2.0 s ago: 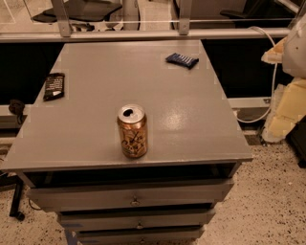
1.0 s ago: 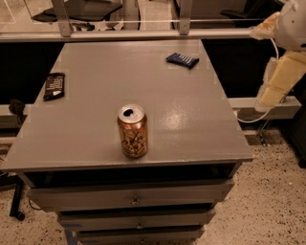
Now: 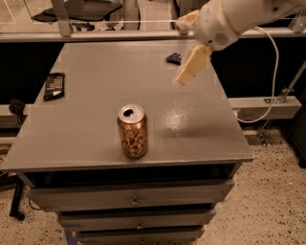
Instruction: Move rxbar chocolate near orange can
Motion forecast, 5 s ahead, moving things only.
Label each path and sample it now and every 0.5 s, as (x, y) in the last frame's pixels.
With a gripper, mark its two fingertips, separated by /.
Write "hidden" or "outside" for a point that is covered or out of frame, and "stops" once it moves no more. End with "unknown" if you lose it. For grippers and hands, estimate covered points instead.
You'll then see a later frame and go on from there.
black chocolate rxbar: (54, 87) (54, 87) (54, 87) (54, 87) (54, 87) (54, 87) (54, 87) (54, 87) (51, 84) (49, 81) (53, 80)
robot gripper: (177, 84)/(177, 23) (140, 90)/(148, 38) (112, 93)/(124, 49) (93, 96)/(109, 57) (73, 99)/(91, 59) (57, 99)/(76, 59) (49, 98)/(69, 58) (48, 100)/(67, 65) (51, 93)/(60, 75) (55, 85)/(57, 80) (61, 80)/(62, 77)

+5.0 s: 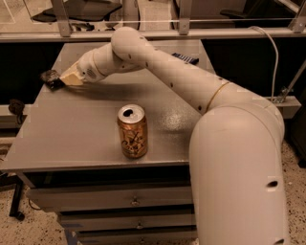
black chocolate rxbar: (53, 80) (70, 75) (97, 76) (122, 81) (143, 88) (161, 96) (174, 106) (171, 118) (163, 127) (161, 130) (160, 131)
robot gripper: (61, 80)/(62, 77) (79, 69)/(80, 66) (107, 70)/(107, 67) (133, 76)/(132, 73) (155, 86)/(153, 83) (174, 94)/(172, 90) (187, 105)/(184, 101) (183, 118)/(180, 114) (174, 127)/(171, 123) (171, 131)/(168, 126) (171, 133)/(168, 128)

